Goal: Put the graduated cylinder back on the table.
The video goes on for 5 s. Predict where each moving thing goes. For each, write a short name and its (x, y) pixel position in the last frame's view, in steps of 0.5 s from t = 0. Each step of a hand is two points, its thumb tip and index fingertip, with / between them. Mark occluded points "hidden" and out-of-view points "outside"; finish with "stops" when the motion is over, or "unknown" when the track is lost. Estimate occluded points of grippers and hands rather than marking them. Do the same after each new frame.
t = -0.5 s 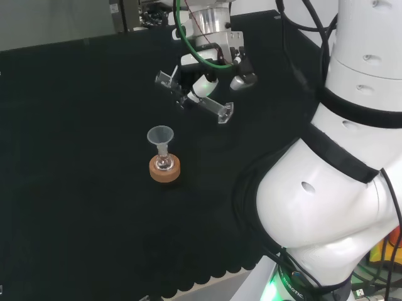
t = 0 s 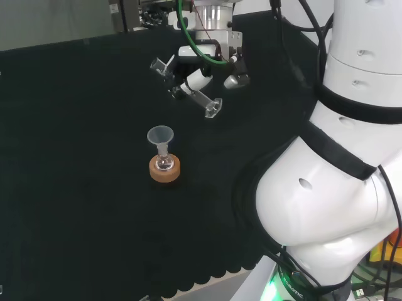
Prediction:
clear graduated cylinder: (185, 87) (179, 84) (173, 80) (168, 82) (163, 86) (160, 88) (160, 91) (159, 92) (159, 93) stops
white and black robot hand: (174, 94)/(165, 75) (168, 89)/(161, 71) (161, 83)/(158, 66) (157, 84)/(154, 68) (152, 88)/(150, 73) (149, 90)/(148, 75) (149, 93)/(147, 78) (149, 94)/(147, 80) (150, 95)/(147, 83) (153, 95)/(147, 79) (156, 91)/(150, 68)

